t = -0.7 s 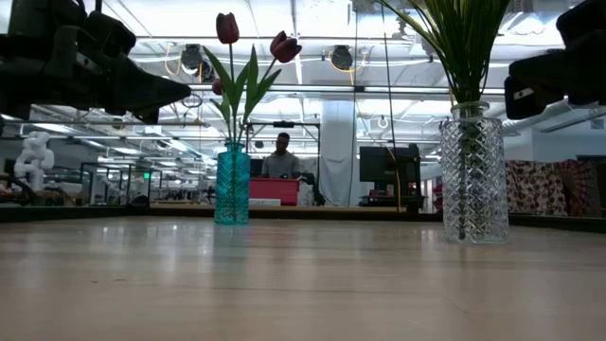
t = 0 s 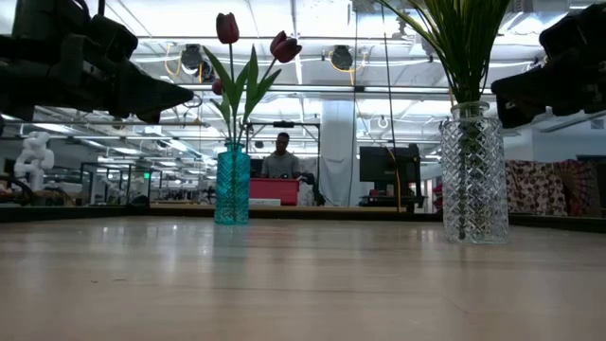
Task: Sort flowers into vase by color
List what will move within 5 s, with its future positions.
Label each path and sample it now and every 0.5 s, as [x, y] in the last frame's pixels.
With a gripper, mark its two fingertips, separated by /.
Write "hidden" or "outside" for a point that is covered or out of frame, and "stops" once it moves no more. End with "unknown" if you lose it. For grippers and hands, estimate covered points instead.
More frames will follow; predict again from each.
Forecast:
robot's left gripper: [191, 95]/[191, 95] [191, 96]/[191, 96] [188, 83]/[188, 83] [187, 96]/[187, 96] [175, 98]/[175, 98] [161, 102]/[161, 102] [154, 84]/[154, 84] stops
robot's right gripper: [495, 88]/[495, 88] [499, 77]/[499, 77] [495, 87]/[495, 87] [494, 89]/[494, 89] [494, 89]/[494, 89] [494, 89]/[494, 89] [493, 89]/[493, 89] [493, 86]/[493, 86] [482, 92]/[482, 92] [478, 94]/[478, 94] [479, 96]/[479, 96]

